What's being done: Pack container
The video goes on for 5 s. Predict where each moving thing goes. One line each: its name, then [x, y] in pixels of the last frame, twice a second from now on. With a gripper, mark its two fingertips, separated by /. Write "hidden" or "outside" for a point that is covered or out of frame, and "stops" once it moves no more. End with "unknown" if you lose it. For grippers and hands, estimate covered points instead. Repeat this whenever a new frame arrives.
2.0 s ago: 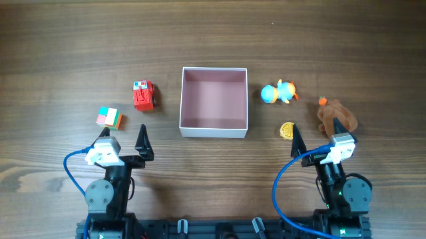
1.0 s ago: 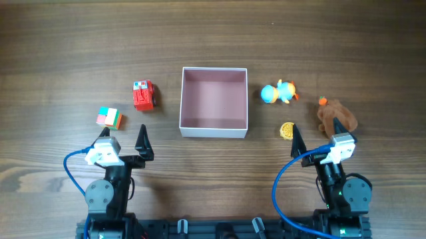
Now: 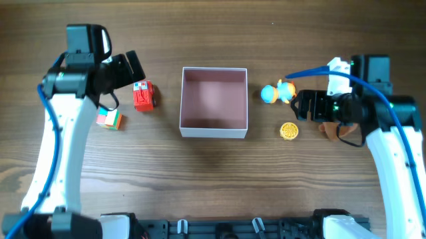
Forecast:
white box with pink interior: [214, 102] [214, 102] [214, 102] [214, 102] [213, 102] [211, 102] [209, 102] [201, 101] [201, 101] [201, 101] [198, 101]
red toy truck: [144, 96] [144, 96] [145, 96] [146, 96] [162, 93] [178, 90] [194, 87] [193, 92] hidden hidden hidden
robot's left gripper: [104, 79]/[138, 67] [122, 103]/[153, 96] [132, 101]/[162, 99] [141, 99]/[152, 98] [140, 97]/[152, 97] [199, 95]/[212, 97] [184, 89]/[199, 91] [188, 91]/[218, 97] [204, 101]/[219, 106] [193, 88]/[205, 93] [184, 74]/[199, 78]
robot's right gripper: [293, 104]/[327, 105] [293, 105]/[327, 108] [295, 105]/[329, 108] [296, 105]/[330, 108] [296, 105]/[330, 108] [296, 106]/[330, 109] [296, 106]/[330, 109] [296, 107]/[330, 109] [296, 107]/[330, 110] [296, 107]/[330, 110] [306, 107]/[318, 108]

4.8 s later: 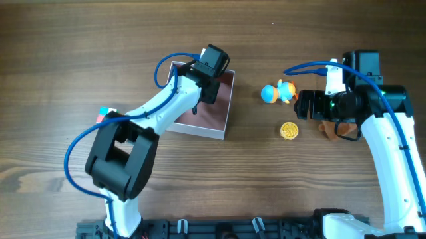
robot's left gripper: [192, 86]/[208, 91] [98, 75]/[98, 75] [81, 81]/[82, 80] [80, 81]/[83, 80] [74, 107]/[100, 92] [96, 125]/[128, 124] [109, 127]/[126, 128] [104, 125]/[133, 126] [108, 123]/[126, 121] [106, 117]/[120, 116] [172, 78]/[188, 82]
robot's right gripper: [296, 107]/[330, 110] [250, 105]/[250, 105] [216, 128]/[216, 128] [230, 123]/[230, 123] [244, 72]/[281, 61] [274, 70]/[313, 66] [275, 72]/[313, 68] [275, 73]/[313, 69] [275, 75]/[313, 70] [275, 75]/[313, 71] [305, 67]/[345, 70]

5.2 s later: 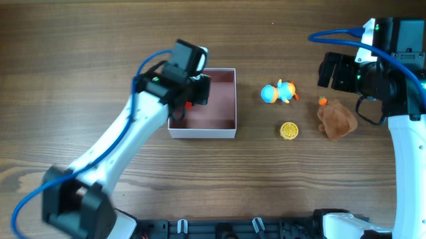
multicolored puzzle cube: hidden hidden hidden [207, 98] hidden hidden hidden [201, 88] stops
robot's left gripper: [192, 85]/[207, 88] [201, 92]/[215, 95] [199, 96]/[218, 101] [199, 72]/[220, 77] [221, 104]/[221, 104] [218, 94]/[219, 95] [214, 86]/[219, 88] [147, 66]/[186, 71] [92, 73]/[130, 64] [96, 74]/[132, 65] [96, 74]/[132, 65]
robot's right gripper: [321, 68]/[362, 75] [321, 69]/[361, 76] [320, 71]/[361, 78] [320, 72]/[361, 78] [320, 72]/[361, 79] [320, 73]/[361, 80] [320, 73]/[361, 80] [315, 77]/[354, 88] [273, 61]/[290, 89] [265, 80]/[279, 105] [274, 84]/[285, 101]

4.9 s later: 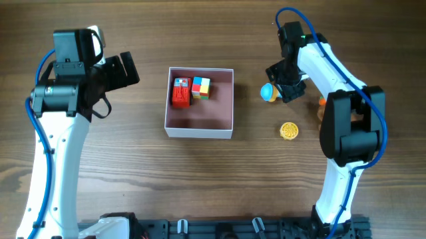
white box with pink interior: [200, 103] [200, 103] [200, 103] [200, 103] [200, 103] [202, 103] [205, 104] [208, 104] [208, 104] [211, 103] [214, 102]
red toy truck: [182, 92] [182, 92] [182, 92] [182, 92] [182, 92] [183, 93] [185, 95] [187, 96] [187, 96] [189, 97] [192, 98]
blue and orange toy duck: [278, 92] [277, 89] [275, 71] [244, 73] [222, 88] [221, 92] [222, 89] [222, 86] [222, 85] [224, 83] [224, 82]
robot's left gripper: [96, 74]/[132, 65] [96, 74]/[132, 65] [96, 74]/[132, 65] [65, 89]/[100, 73] stops
robot's right gripper: [273, 82]/[285, 100] [277, 94]/[280, 98] [282, 85]/[283, 86] [234, 73]/[235, 73] [218, 88]/[219, 88] [217, 89]/[230, 90] [218, 91]/[230, 89] [220, 84]/[231, 81] [223, 73]/[223, 73] [227, 76]/[227, 76] [224, 73]/[235, 70]

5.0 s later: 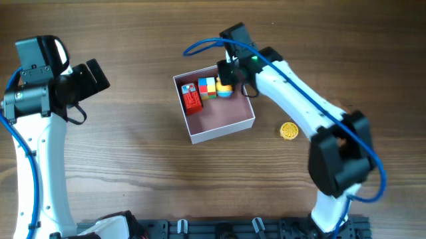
white box with pink interior: [214, 102] [214, 102] [217, 104] [218, 104] [222, 105] [223, 104] stops
red toy truck: [192, 98] [192, 98] [194, 100] [195, 100] [199, 99] stops
multicolored puzzle cube: [207, 88] [207, 88] [208, 89] [210, 89] [215, 90] stops
blue and orange toy duck: [224, 82] [225, 81] hidden hidden hidden hidden hidden [238, 96] stops
brown plush capybara: [337, 119] [337, 119] [337, 119] [337, 119] [337, 119] [337, 119] [337, 119] [337, 119] [337, 119] [336, 119] [328, 107]
robot's right gripper: [224, 73]/[235, 70] [231, 85]/[244, 82] [221, 96]/[233, 92] [226, 93]/[226, 93] [235, 93]/[235, 93] [242, 101]/[243, 101] [235, 100]/[247, 96] [256, 71]/[280, 72] [339, 86]/[375, 98] [320, 111]/[352, 111] [331, 116]/[333, 116]

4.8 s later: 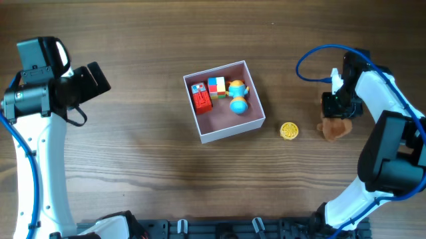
white box with pink interior: [224, 102] [224, 102] [224, 102] [222, 107] [221, 111] stops
multicolored puzzle cube: [217, 88] [217, 88] [217, 88] hidden hidden hidden hidden hidden [218, 96] stops
blue and orange toy duck: [238, 96] [238, 96] hidden hidden [239, 109] [239, 109] hidden [239, 109] stops
brown plush capybara: [335, 120] [318, 86] [259, 104] [223, 122] [217, 126] [214, 125] [216, 127] stops
robot's right gripper: [327, 116]/[336, 116] [326, 83]/[329, 82] [226, 107]/[227, 102] [213, 129]/[213, 123] [210, 137]/[212, 116] [203, 121]/[208, 94] [203, 117]/[203, 116] [201, 129]/[201, 129] [235, 73]/[264, 63] [287, 118]/[316, 132] [271, 125]/[299, 136]

